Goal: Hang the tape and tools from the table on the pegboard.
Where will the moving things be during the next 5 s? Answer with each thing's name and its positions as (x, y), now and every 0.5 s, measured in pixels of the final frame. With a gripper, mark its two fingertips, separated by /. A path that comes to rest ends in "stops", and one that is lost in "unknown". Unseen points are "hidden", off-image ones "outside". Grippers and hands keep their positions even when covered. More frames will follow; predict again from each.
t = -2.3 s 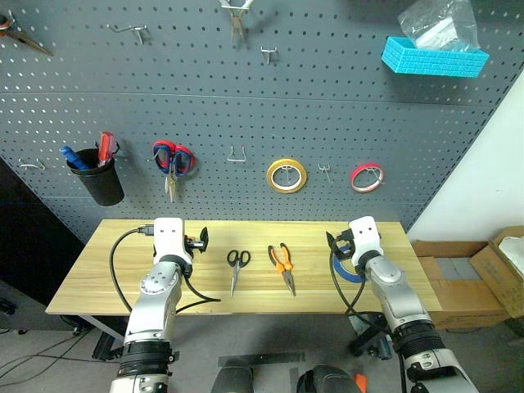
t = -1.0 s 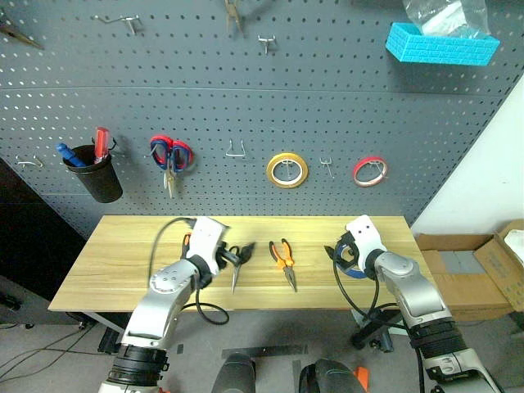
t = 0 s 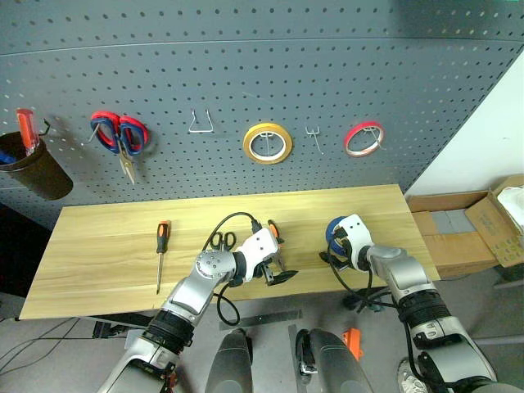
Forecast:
blue tape roll: (344, 236) (345, 236) (347, 236) (348, 205) (340, 172) (330, 169) (321, 165) (315, 162) (324, 155) (332, 150) (335, 146)
orange-handled pliers: (273, 246) (274, 246) (275, 246) (273, 248) (276, 252) (276, 253) (275, 254) (274, 255) (280, 251) (283, 247) (282, 245)
small black scissors: (222, 250) (222, 249) (222, 248) (222, 251) (227, 254) (227, 255) (227, 256) (227, 257) (231, 252) (232, 248) (233, 245)
left gripper: (281, 240)/(298, 272) (278, 236)/(297, 266) (276, 228)/(297, 257) (255, 201)/(277, 221) (237, 182)/(260, 195) (235, 180)/(261, 194) (234, 177)/(261, 192) (224, 198)/(254, 211) (198, 231)/(232, 240) (189, 243)/(225, 250) (171, 250)/(209, 255)
right gripper: (319, 254)/(341, 237) (325, 248)/(341, 237) (333, 245)/(341, 239) (332, 224)/(337, 219) (322, 201)/(329, 191) (317, 213)/(329, 197) (312, 224)/(330, 202) (305, 236)/(329, 214) (280, 239)/(301, 221) (270, 238)/(290, 221) (269, 234)/(289, 219)

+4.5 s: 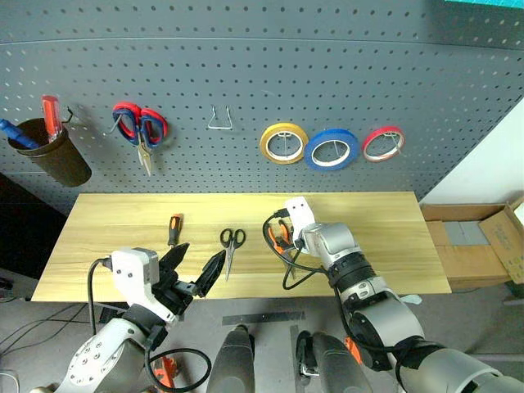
blue tape roll: (332, 150) (335, 146) (337, 147) (338, 147) (338, 145) (338, 143) (338, 143) (339, 144) (340, 146) (352, 155) (368, 167)
orange-handled pliers: (283, 247) (282, 245) (283, 243) (283, 243) (282, 243) (282, 243) (280, 242) (277, 241) (265, 217) (219, 126) (196, 61)
small black scissors: (232, 248) (233, 245) (233, 243) (233, 243) (233, 243) (233, 242) (233, 242) (233, 242) (234, 242) (242, 243) (255, 244)
left gripper: (189, 243)/(225, 250) (171, 250)/(209, 255) (174, 242)/(213, 247) (175, 244)/(213, 249) (176, 245)/(214, 251) (173, 247)/(210, 253) (170, 246)/(208, 252) (171, 239)/(210, 246) (145, 227)/(184, 234) (99, 199)/(142, 205) (101, 166)/(145, 172)
right gripper: (270, 238)/(290, 221) (269, 234)/(289, 219) (264, 219)/(287, 206) (264, 229)/(286, 216) (265, 237)/(286, 223) (269, 246)/(289, 237) (269, 243)/(287, 235) (266, 240)/(281, 233) (252, 214)/(269, 203) (198, 124)/(229, 104) (172, 60)/(209, 34)

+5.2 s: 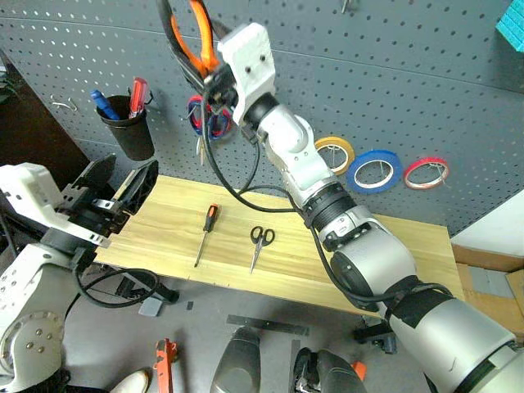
blue tape roll: (374, 172) (378, 172) (377, 172) (376, 172) (376, 172) (377, 171) (377, 171) (376, 171) (375, 180) (376, 187) (369, 188)
orange-handled pliers: (199, 52) (234, 58) (253, 97) (264, 84) (268, 93) (272, 73) (272, 77) (278, 78) (271, 57) (267, 88) (290, 147)
small black scissors: (260, 244) (262, 244) (262, 244) (262, 243) (262, 243) (262, 243) (262, 243) (262, 243) (264, 250) (268, 252) (264, 255)
left gripper: (115, 154)/(157, 160) (132, 151)/(172, 159) (141, 152)/(179, 161) (142, 152)/(179, 162) (142, 154)/(180, 164) (141, 156)/(178, 165) (139, 156)/(177, 165) (139, 156)/(178, 165) (138, 160)/(178, 169) (135, 160)/(174, 170) (174, 174)/(209, 182)
right gripper: (175, 51)/(211, 23) (215, 57)/(248, 30) (237, 97)/(264, 71) (248, 81)/(278, 61) (251, 90)/(280, 70) (254, 66)/(285, 51) (255, 70)/(287, 56) (262, 73)/(293, 60) (253, 51)/(287, 42) (251, 83)/(281, 72) (278, 150)/(300, 129)

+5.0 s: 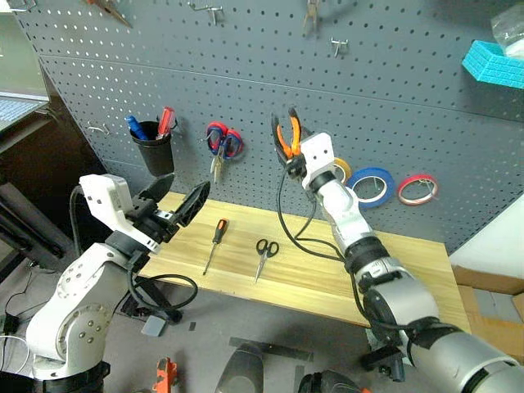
blue tape roll: (369, 188) (353, 187) (337, 183) (327, 172) (322, 159) (319, 148) (322, 143) stops
orange-handled pliers: (290, 147) (305, 210) (336, 255) (338, 253) (333, 247) (332, 244) stops
small black scissors: (264, 255) (255, 260) (245, 263) (237, 258) (231, 252) (226, 247) stops
left gripper: (174, 174)/(209, 182) (193, 191)/(226, 202) (220, 210)/(251, 225) (232, 226)/(260, 243) (238, 242)/(264, 261) (238, 249)/(263, 267) (222, 239)/(251, 253) (206, 228)/(240, 233) (198, 226)/(234, 229) (208, 224)/(242, 233) (234, 224)/(262, 246)
right gripper: (278, 150)/(300, 129) (296, 213)/(311, 198) (322, 259)/(334, 246) (325, 256)/(337, 244) (322, 251)/(335, 239) (320, 244)/(335, 230) (313, 226)/(339, 206) (325, 230)/(357, 211) (331, 225)/(363, 208) (329, 225)/(359, 208) (317, 229)/(342, 210)

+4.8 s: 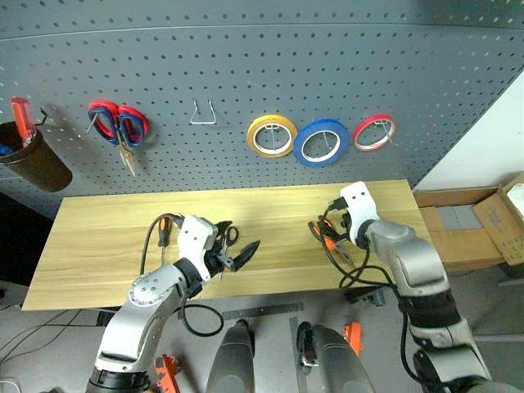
blue tape roll: (321, 143) (319, 143) (318, 143) (316, 142) (318, 142) (318, 142) (318, 142) (319, 141) (322, 140) (331, 142) (336, 142)
orange-handled pliers: (331, 241) (330, 240) (329, 239) (328, 238) (329, 239) (329, 239) (329, 236) (305, 219) (250, 140) (214, 50) (212, 53)
left gripper: (232, 221)/(260, 241) (238, 230)/(264, 253) (245, 238)/(268, 265) (251, 246)/(270, 276) (249, 248)/(269, 278) (249, 248)/(269, 278) (247, 247)/(268, 276) (225, 234)/(250, 255) (183, 201)/(215, 209) (162, 167)/(198, 172) (160, 159)/(196, 164)
right gripper: (317, 227)/(343, 208) (316, 232)/(340, 213) (315, 237)/(336, 219) (314, 241)/(333, 223) (308, 228)/(328, 214) (310, 226)/(329, 214) (313, 229)/(329, 218) (292, 217)/(309, 204) (232, 141)/(263, 121) (189, 50)/(230, 26) (188, 53)/(228, 31)

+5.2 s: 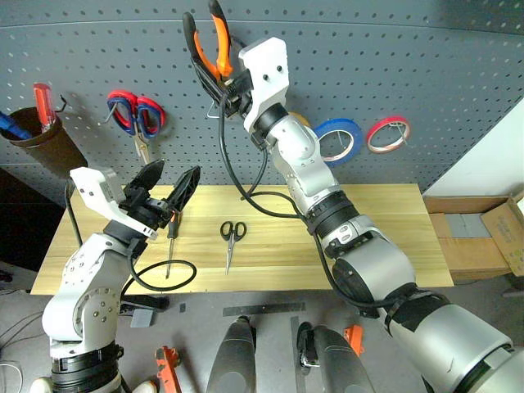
blue tape roll: (335, 142) (335, 142) (333, 142) (335, 142) (333, 143) (325, 141) (321, 140) (319, 140) (320, 140) (323, 140) (325, 140)
orange-handled pliers: (214, 60) (215, 82) (214, 95) (215, 96) (214, 98) (204, 99) (198, 98) (195, 98) (197, 98) (201, 97) (203, 97)
small black scissors: (232, 241) (232, 241) (231, 241) (232, 241) (232, 241) (227, 243) (224, 243) (222, 243) (217, 241) (195, 222) (165, 196)
left gripper: (163, 160)/(199, 166) (164, 165)/(199, 171) (164, 165)/(199, 172) (172, 168)/(206, 174) (174, 202)/(215, 203) (184, 250)/(226, 250) (190, 262)/(231, 260) (206, 259)/(225, 259) (212, 253)/(216, 253) (191, 236)/(197, 236) (162, 218)/(170, 218)
right gripper: (192, 60)/(231, 38) (196, 85)/(228, 66) (197, 107)/(233, 82) (211, 131)/(244, 98) (252, 211)/(269, 172) (268, 254)/(274, 211) (279, 271)/(281, 228) (283, 276)/(285, 233) (276, 259)/(283, 219) (265, 214)/(282, 179) (263, 180)/(284, 151)

